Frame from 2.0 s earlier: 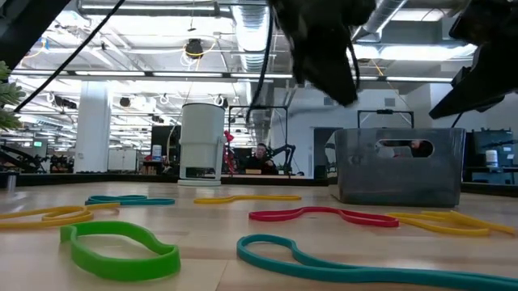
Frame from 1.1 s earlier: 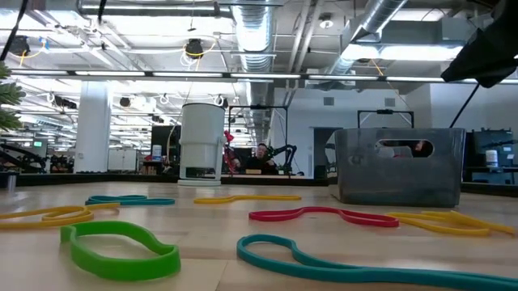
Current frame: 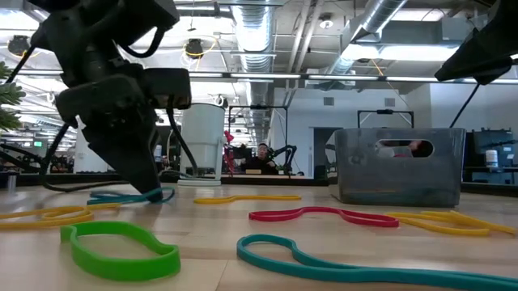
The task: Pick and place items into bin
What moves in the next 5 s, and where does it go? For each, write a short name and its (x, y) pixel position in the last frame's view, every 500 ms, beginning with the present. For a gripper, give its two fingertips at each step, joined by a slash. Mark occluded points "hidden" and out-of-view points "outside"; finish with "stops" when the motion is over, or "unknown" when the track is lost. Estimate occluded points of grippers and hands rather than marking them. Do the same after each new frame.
teal rubber band: (131, 196) (130, 200) (256, 92) (283, 10) (367, 102) (365, 133) (364, 171) (369, 187) stops
robot's left gripper: (159, 203)/(157, 203) (160, 203)/(160, 203) (262, 88)/(262, 88) outside (367, 29)/(367, 29) (373, 96)/(373, 96) (375, 152)/(375, 152) (385, 168)/(385, 168) (381, 173)/(382, 172) (330, 9)/(331, 6) outside
robot's right gripper: (444, 69)/(437, 76) (445, 71)/(437, 78) (445, 71)/(437, 78) (445, 71)/(438, 78) (454, 71)/(446, 79) (458, 47)/(448, 56) (445, 46)/(437, 55) (446, 49)/(438, 57) (446, 49)/(438, 57) (440, 76)/(435, 82) (404, 9)/(393, 25)

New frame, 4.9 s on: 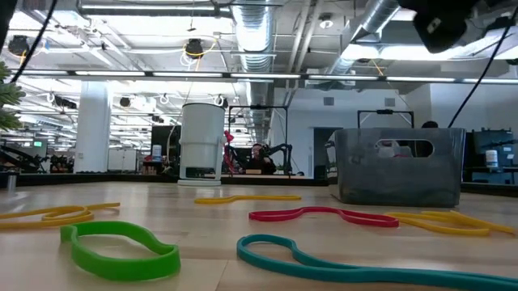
teal rubber band: (377, 267) (377, 267) (377, 267) (377, 267) (377, 267) (372, 267) (392, 121) (409, 27) (407, 70) (413, 127) (404, 173)
robot's left gripper: outside outside (179, 23)/(178, 20) (175, 13)/(174, 9) (175, 5)/(173, 1) (175, 5)/(173, 1) (175, 4)/(173, 0) (174, 6)/(173, 2) (174, 6)/(172, 2) (172, 11)/(170, 8) (170, 16)/(169, 12)
robot's right gripper: outside/(396, 6) (368, 64)/(356, 78) (370, 94)/(352, 121) (438, 214)/(409, 216) (486, 285)/(440, 270) outside (413, 97)/(413, 97) outside (400, 54)/(400, 54) (400, 109)/(400, 109) (382, 168)/(382, 168)

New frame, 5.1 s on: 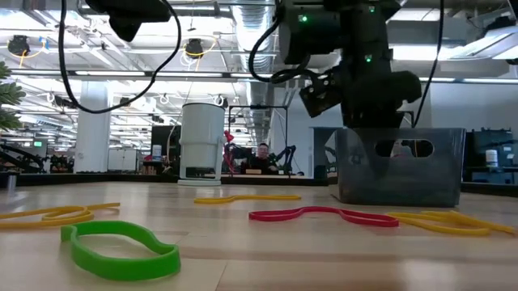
robot's left gripper: (170, 16)/(168, 12) (169, 19)/(167, 15) (169, 19)/(167, 15) (167, 22)/(166, 18) (167, 22)/(166, 19) (175, 60)/(174, 57) (208, 130)/(209, 128) (223, 185)/(225, 185) (228, 195)/(231, 196) (223, 199)/(224, 199) (228, 198)/(228, 198)
robot's right gripper: (379, 174)/(379, 174) (382, 173)/(381, 173) (392, 169)/(388, 168) (408, 90)/(406, 96) outside outside outside outside outside outside (496, 85)/(468, 104)

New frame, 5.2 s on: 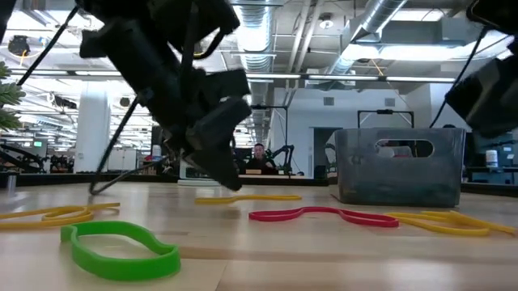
yellow rubber band: (247, 199) (247, 199) (247, 199) (247, 199) (249, 199) (277, 166) (326, 104) (349, 84) (359, 145) (362, 164) (362, 168)
robot's left gripper: (238, 189)/(238, 189) (246, 161)/(246, 161) (241, 177)/(247, 179) (237, 198)/(244, 202) (238, 209)/(240, 211) (265, 163)/(265, 163) (326, 27)/(326, 27) (350, 25)/(350, 25) (361, 123)/(361, 123) (370, 134)/(370, 134) (356, 145)/(358, 145)
robot's right gripper: (501, 111)/(471, 126) (506, 193)/(475, 196) (505, 176)/(474, 183) (505, 176)/(474, 182) (504, 174)/(473, 181) (491, 173)/(463, 180) (492, 172)/(463, 179) (491, 173)/(463, 180) (494, 183)/(467, 189) stops

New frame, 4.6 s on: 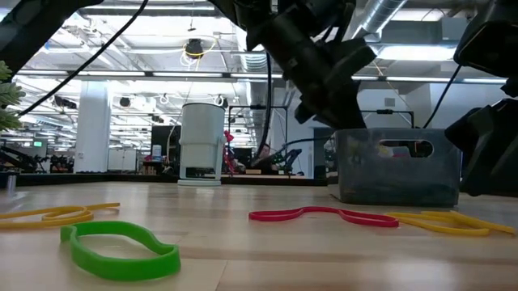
yellow rubber band: (363, 164) (362, 170) (359, 170) (356, 170) stops
yellow rubber band: (450, 223) (450, 223) (450, 223) (450, 223) (450, 223) (450, 223) (448, 222) (446, 190) (446, 115) (447, 40) hidden
robot's left gripper: (367, 138)/(367, 138) (358, 145)/(362, 144) (364, 91)/(370, 85) outside outside outside (103, 5)/(103, 1) (103, 49)/(104, 44) (110, 51)/(111, 45) stops
robot's right gripper: (494, 184)/(468, 190) (493, 184)/(467, 190) (462, 183)/(443, 188) (490, 187)/(467, 191) (509, 77)/(481, 95) (485, 225)/(483, 225) (445, 224)/(449, 223) (456, 229)/(456, 229) (465, 144)/(465, 144) (451, 21)/(451, 22) outside

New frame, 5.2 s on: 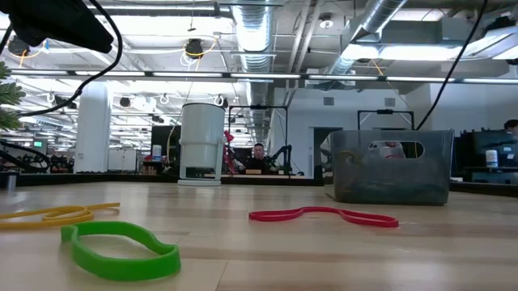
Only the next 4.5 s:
yellow rubber band: hidden hidden (418, 52) (397, 137) (394, 155) (398, 179) (397, 182) stops
robot's left gripper: (110, 50)/(111, 45) (111, 49)/(111, 44) (111, 49)/(112, 44) (112, 49)/(112, 44) (114, 46)/(114, 41) (114, 46)/(114, 41) (114, 46)/(114, 41) (105, 53)/(105, 48) (112, 96)/(107, 89) (66, 189)/(52, 189)
robot's right gripper: outside outside (401, 57)/(401, 57) (392, 123)/(392, 123) (394, 150)/(394, 150) (402, 166)/(403, 166) (396, 164)/(398, 164) (356, 89)/(358, 97) (352, 66)/(353, 77) (352, 66)/(354, 77)

